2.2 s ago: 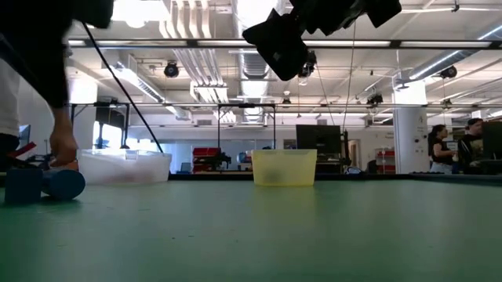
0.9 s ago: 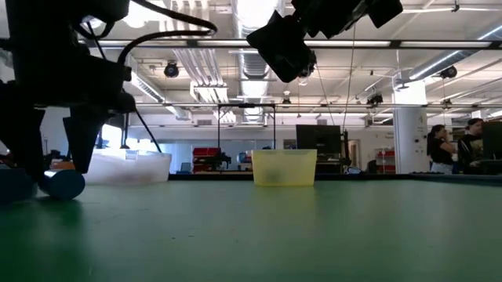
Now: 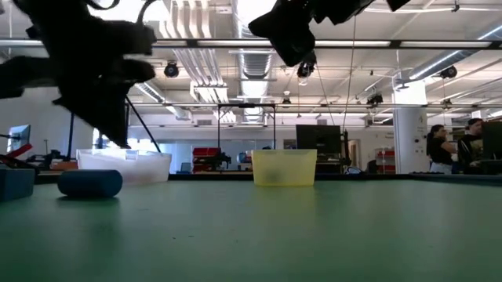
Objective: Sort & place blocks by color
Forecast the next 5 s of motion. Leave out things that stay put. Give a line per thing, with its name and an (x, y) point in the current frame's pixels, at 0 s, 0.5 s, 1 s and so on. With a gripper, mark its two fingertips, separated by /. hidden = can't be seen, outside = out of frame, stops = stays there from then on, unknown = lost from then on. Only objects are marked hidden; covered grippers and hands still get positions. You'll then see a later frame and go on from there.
blue cylinder block: (89, 183) (64, 185) (41, 186) (52, 186) (170, 100) (227, 29) (243, 5) (245, 10) (269, 73) (293, 142) (296, 170)
robot's left gripper: (118, 144)/(118, 144) (102, 123)/(96, 122) (67, 180)/(20, 182) (68, 192)/(45, 196) (177, 113)/(169, 116) (252, 12)/(251, 5) outside (258, 8)/outside (204, 65)/(212, 64) (190, 89)/(201, 83) (166, 114)/(181, 102)
robot's right gripper: outside/(253, 27) outside/(283, 17) outside/(285, 23) outside/(286, 22) outside/(266, 5) outside outside outside (266, 73)/(271, 74) (279, 125)/(290, 125) (270, 104)/(284, 107)

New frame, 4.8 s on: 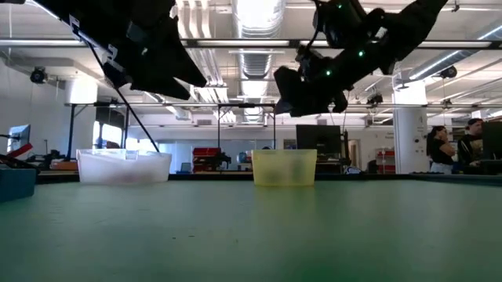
blue rectangular block: (9, 185) (9, 185) (9, 185) (9, 184) (47, 178) (165, 97) (227, 27) (247, 7) (265, 43) (286, 109) (298, 158)
robot's left gripper: (188, 93)/(201, 83) (65, 144)/(87, 145) (17, 165)/(43, 171) (12, 174)/(30, 179) (49, 172)/(51, 173) (177, 89)/(178, 88) outside outside outside (234, 1)/outside (231, 14)/outside
robot's right gripper: (273, 111)/(289, 114) (268, 99)/(281, 103) (269, 99)/(281, 103) (269, 100)/(281, 103) (269, 100)/(281, 103) (259, 99)/(266, 107) (250, 15)/(245, 46) outside/(242, 18) (245, 11)/(244, 18) (295, 131)/(299, 130) (284, 137)/(295, 138)

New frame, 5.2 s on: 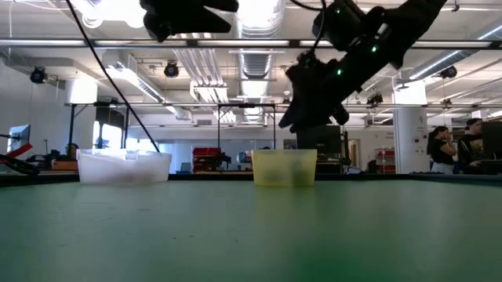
red block: hidden hidden hidden hidden hidden hidden hidden hidden (220, 2) (217, 7) (214, 12)
robot's left gripper: (227, 25)/(234, 8) (217, 52)/(223, 38) (216, 54)/(221, 42) (215, 56)/(220, 44) (215, 55)/(220, 44) (216, 52)/(221, 40) outside outside (218, 0)/outside outside (224, 15)/(222, 14)
robot's right gripper: (279, 125)/(289, 129) (426, 69)/(433, 99) outside outside outside (491, 102)/(489, 122) outside/(252, 11) outside/(212, 9) outside/(210, 4) outside/(212, 13) (213, 4)/(209, 33)

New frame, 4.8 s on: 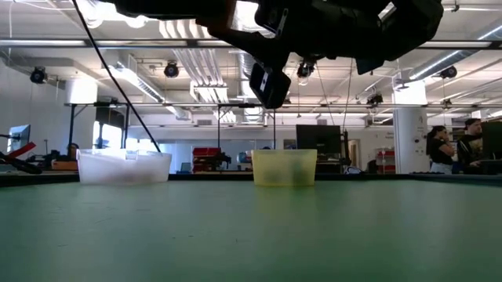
robot's left gripper: (223, 12)/(221, 9) (218, 13)/(217, 6) outside outside outside outside outside outside (20, 26)/outside (93, 35)/(93, 34) (112, 29)/(112, 29)
robot's right gripper: (213, 3)/(209, 30) (216, 9)/(209, 52) (217, 58)/(216, 91) (217, 59)/(216, 91) (217, 56)/(216, 89) (218, 53)/(216, 85) (213, 40)/(210, 71) (212, 37)/(209, 67) (228, 14)/(223, 45) (299, 90)/(309, 99) (386, 120)/(392, 129)

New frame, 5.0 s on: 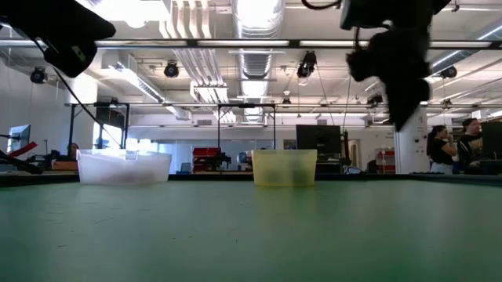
long red block: hidden hidden hidden (496, 164) (260, 49) (198, 79) (172, 100) (171, 89) (160, 95) (149, 134) (142, 168)
robot's left gripper: (112, 29)/(112, 29) (114, 40)/(114, 40) (115, 44)/(115, 44) (119, 46)/(119, 46) (129, 18)/(129, 18) outside stops
robot's right gripper: (386, 120)/(392, 129) outside outside outside (259, 47)/(259, 51) (197, 72)/(202, 76) (171, 92)/(177, 95) (172, 83)/(177, 87) (164, 95)/(169, 99) (140, 112)/(147, 115) (131, 103)/(147, 111)

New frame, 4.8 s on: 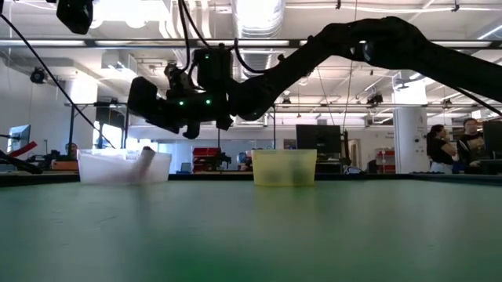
long red block: (143, 164) (142, 173) stops
robot's left gripper: outside outside outside (108, 31)/(108, 31) (116, 52)/(116, 52) (125, 86)/(125, 86) (131, 96)/(131, 96) (132, 111)/(132, 111) (131, 121)/(131, 121) (131, 126)/(131, 126) (130, 129)/(130, 129)
robot's right gripper: (136, 108)/(150, 116) (123, 81)/(140, 88) (157, 91)/(171, 97) (228, 51)/(235, 62) (286, 41)/(288, 51) (329, 41)/(330, 51) (348, 49)/(345, 58) (344, 68)/(343, 75) (341, 82)/(340, 86) stops

